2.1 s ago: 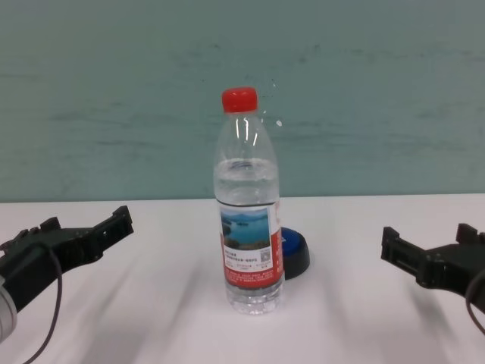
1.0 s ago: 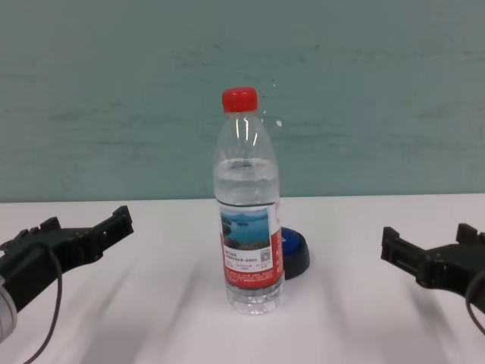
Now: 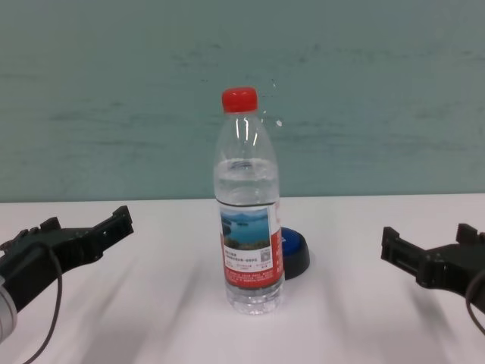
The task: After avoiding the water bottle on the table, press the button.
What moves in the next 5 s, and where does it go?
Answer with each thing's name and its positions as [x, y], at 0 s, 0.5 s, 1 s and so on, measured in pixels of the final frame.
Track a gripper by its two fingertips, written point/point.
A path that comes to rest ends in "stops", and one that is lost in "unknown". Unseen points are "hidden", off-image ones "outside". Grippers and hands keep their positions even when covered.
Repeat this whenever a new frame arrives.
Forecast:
left gripper: [126, 219]/[55, 227] [125, 223]/[53, 230] [122, 238]/[47, 242] [125, 253]/[48, 253] [137, 260]/[60, 254] [153, 263]/[77, 255] [171, 262]/[96, 252] [189, 260]/[116, 248] [197, 262]/[124, 249] [204, 263]/[132, 249] [211, 259]/[138, 245]

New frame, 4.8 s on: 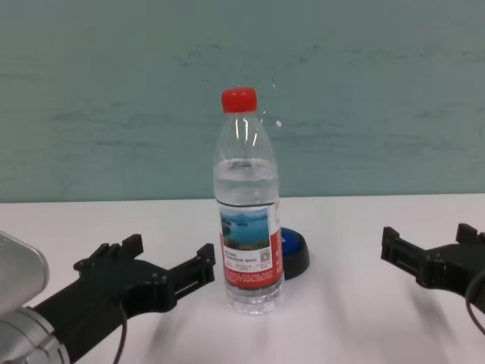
left gripper: [208, 261]/[136, 246] [215, 257]/[142, 242] [216, 256]/[143, 241] [216, 255]/[144, 240] [220, 251]/[146, 237] [225, 246]/[151, 232] [228, 244]/[154, 231] [224, 245]/[150, 233] [195, 247]/[122, 235] [164, 244]/[91, 233] [153, 236]/[81, 227]

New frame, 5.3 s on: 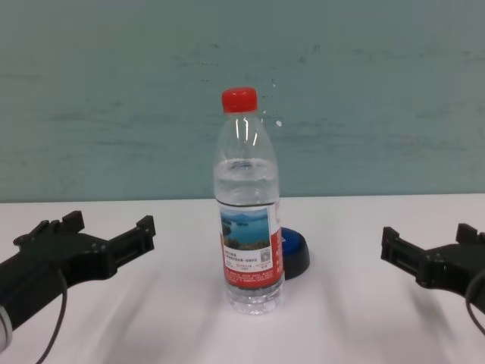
left gripper: [149, 231]/[77, 222] [152, 231]/[80, 222] [149, 227]/[78, 218] [151, 218]/[83, 208] [154, 206]/[89, 197] [157, 199]/[94, 190] [157, 190]/[97, 182] [162, 180]/[104, 175] [172, 176]/[115, 170] [178, 174]/[122, 168] [188, 173]/[132, 167]

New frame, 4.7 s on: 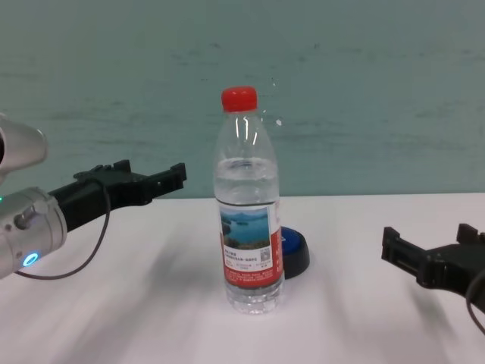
left gripper: [181, 174]/[125, 168] [192, 172]/[136, 166] [199, 168]/[143, 160] [204, 174]/[148, 166] [205, 180]/[150, 172] [203, 185]/[150, 177] [208, 188]/[155, 180] [213, 186]/[160, 177] [211, 186]/[158, 177] [200, 184]/[146, 176] [174, 180]/[120, 175]

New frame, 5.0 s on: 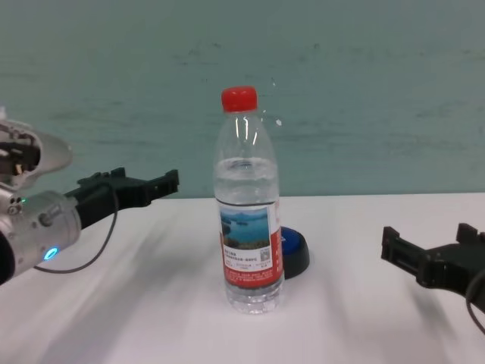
left gripper: [174, 180]/[120, 175] [160, 180]/[105, 177] [139, 182]/[83, 180] [119, 186]/[60, 185] [105, 192]/[45, 193] [106, 193]/[43, 195] [107, 203]/[42, 206] [125, 213]/[58, 218] [138, 222]/[70, 226] stops
right gripper: [387, 242]/[464, 234] [387, 242]/[464, 234] [387, 242]/[464, 234] [387, 242]/[464, 234] [387, 242]/[464, 234] [387, 242]/[464, 234] [387, 242]/[464, 234] [387, 242]/[464, 234] [387, 242]/[464, 234] [387, 242]/[464, 234] [396, 233]/[471, 226]

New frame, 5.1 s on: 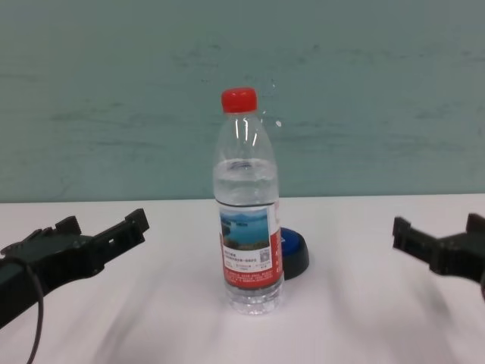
right gripper: [399, 231]/[473, 224] [399, 222]/[470, 215] [391, 206]/[456, 199] [374, 190]/[435, 186] [345, 187]/[401, 179] [322, 187]/[375, 178] [308, 195]/[359, 185] [297, 206]/[347, 196] [286, 217]/[334, 208] [281, 222]/[329, 213] [280, 223]/[328, 214]

